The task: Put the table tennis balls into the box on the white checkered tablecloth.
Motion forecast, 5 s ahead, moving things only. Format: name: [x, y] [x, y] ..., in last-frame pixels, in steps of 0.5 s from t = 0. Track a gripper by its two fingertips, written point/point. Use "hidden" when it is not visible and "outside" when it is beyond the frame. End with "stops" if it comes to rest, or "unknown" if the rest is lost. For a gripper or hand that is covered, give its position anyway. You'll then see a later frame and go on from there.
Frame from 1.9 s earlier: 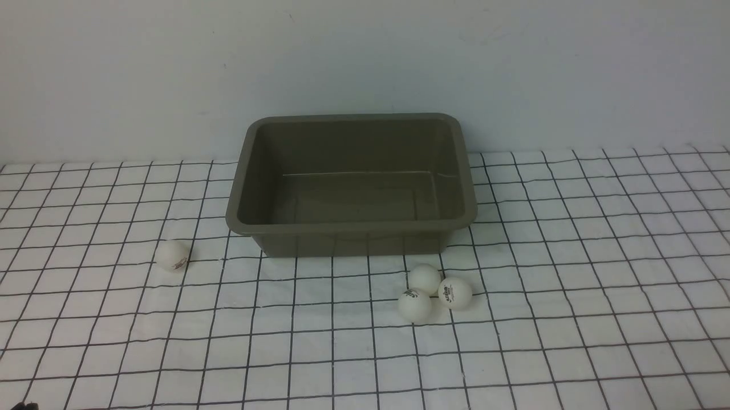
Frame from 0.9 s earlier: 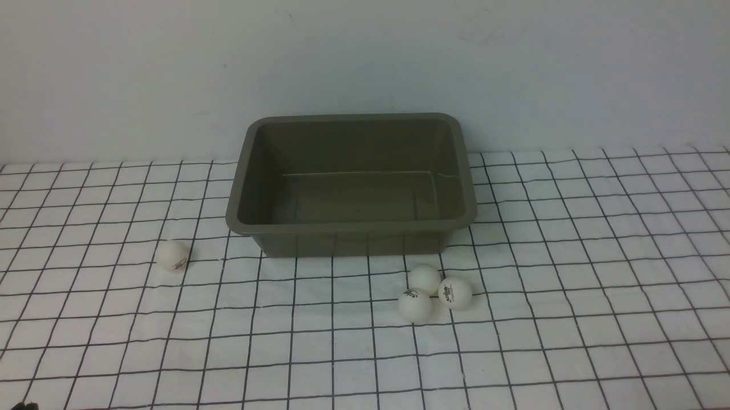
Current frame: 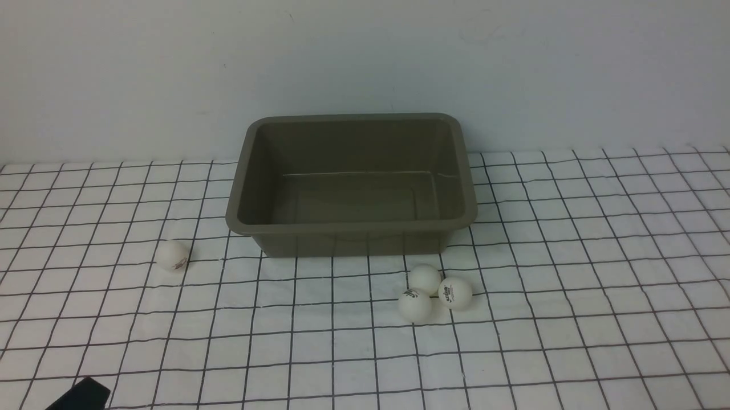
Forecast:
robot's left gripper: [96, 393]/[96, 393] [79, 368]/[79, 368] [118, 311]/[118, 311] [62, 218]/[62, 218] [86, 234]/[86, 234] [92, 237]/[92, 237] stops
robot's right gripper: outside [714, 336]/[714, 336] [664, 297]/[664, 297] [597, 228]/[598, 228] [523, 252]/[523, 252] [492, 262]/[496, 257] [458, 285]/[487, 259] [444, 295]/[473, 269] [442, 301]/[471, 275] [444, 309]/[468, 287] [454, 312]/[475, 292]

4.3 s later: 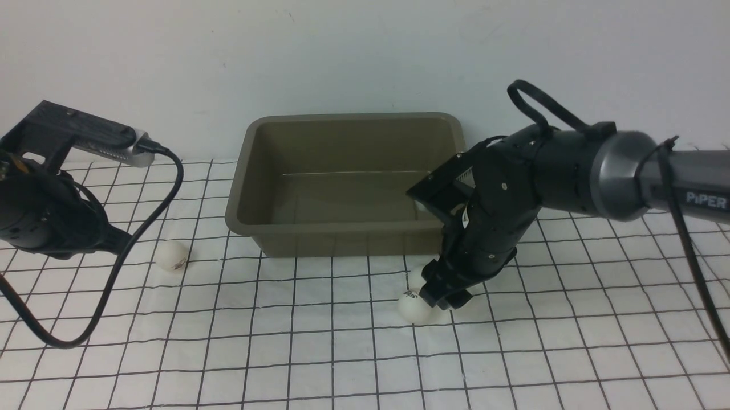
white table tennis ball: hidden hidden hidden hidden hidden [384, 205] [372, 192] [359, 185] [355, 187] [360, 193] [365, 196]
robot's right gripper: [443, 306]/[469, 281] [448, 310]/[468, 291] [442, 249]/[465, 229] [387, 168]/[409, 149] [385, 184]/[409, 161] [405, 164]/[442, 143] [416, 314]/[451, 292] [404, 307]/[443, 290] [398, 309]/[435, 293] [396, 319]/[433, 303] [398, 316]/[425, 304]

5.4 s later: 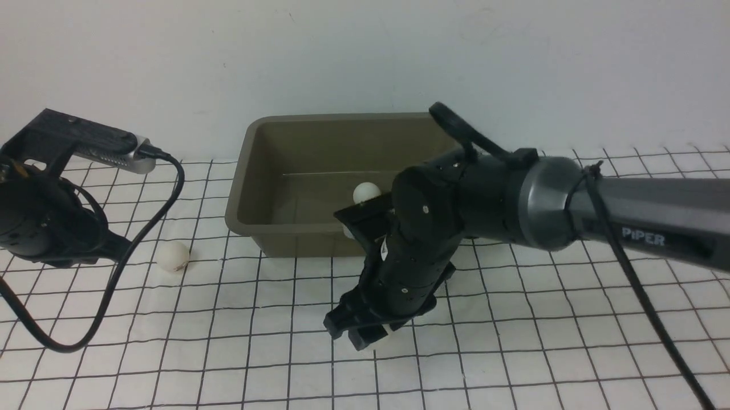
white table tennis ball: [367, 196] [368, 194] [368, 192] [368, 191] [367, 190] [354, 184] [325, 176] [318, 174] [321, 172] [332, 174] [344, 175]
robot's left gripper: [95, 253]/[95, 253] [95, 253]/[95, 253] [101, 234]/[101, 234] [126, 229]/[150, 235] [137, 243]/[179, 251] [138, 237]/[179, 244] [145, 243]/[185, 249] [158, 245]/[196, 250] [168, 261]/[193, 263] [143, 172]/[173, 177] [281, 145]/[305, 156]
robot's right gripper: [367, 344]/[394, 329] [331, 201]/[359, 182] [385, 177]/[407, 160] [376, 158]/[401, 141] [370, 157]/[395, 140] [371, 177]/[400, 157] [373, 146]/[405, 125] [395, 100]/[432, 77] outside [496, 27]/[551, 3] [496, 263]/[537, 244]

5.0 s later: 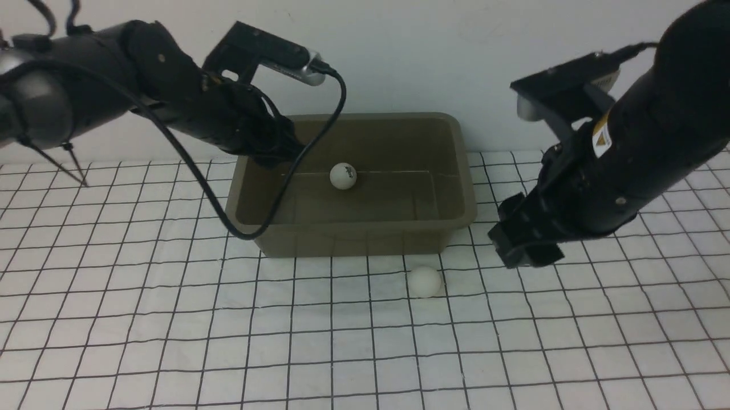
white table tennis ball: [343, 175] [349, 176] [358, 176] [372, 176] [385, 175] [392, 174] [383, 175] [374, 175] [377, 175] stops
white table tennis ball: hidden [305, 211] [317, 212] [340, 215] [362, 218] [371, 217] [365, 214] [353, 215] [343, 216] [338, 216] [344, 217]
robot's left gripper: [279, 142]/[303, 154] [284, 141]/[315, 156] [274, 97]/[309, 113] [266, 86]/[302, 104] [262, 74]/[299, 92] [263, 80]/[299, 99] [263, 83]/[299, 102] [263, 84]/[299, 102] [261, 84]/[297, 103] [243, 78]/[279, 101] outside/[146, 10]
robot's right gripper: [501, 260]/[541, 240] [467, 273]/[505, 257] [417, 304]/[454, 292] [413, 274]/[450, 263] [413, 278]/[450, 268] [415, 270]/[451, 259] [415, 284]/[450, 273] [411, 286]/[439, 277] [402, 316]/[430, 302] [405, 170]/[436, 157] [396, 165]/[422, 154]

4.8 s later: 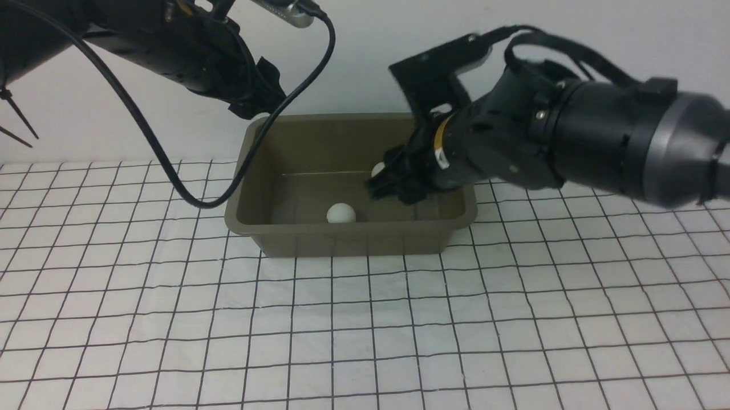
robot's left gripper: [142, 9]/[189, 31] outside/[132, 11] outside outside outside outside outside outside outside outside outside
robot's right gripper: [408, 154]/[436, 141] [390, 174]/[418, 163] [423, 103]/[456, 90] outside [667, 127]/[667, 127] [694, 269]/[694, 269] [713, 282]/[713, 282] stops

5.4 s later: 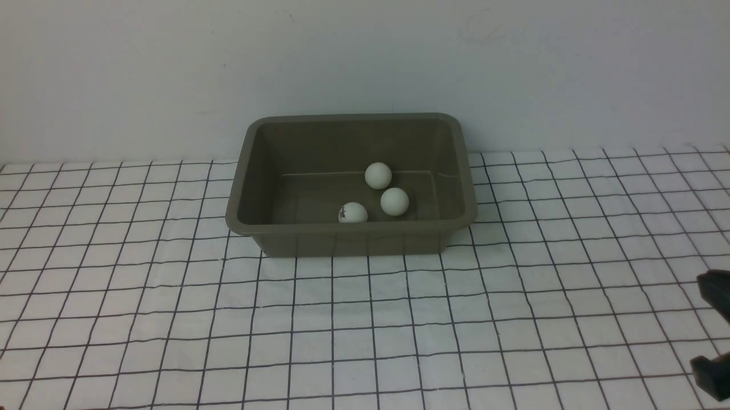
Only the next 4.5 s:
robot's right gripper: [714, 281]/[714, 281] [714, 281]/[714, 281] outside outside outside outside outside stops

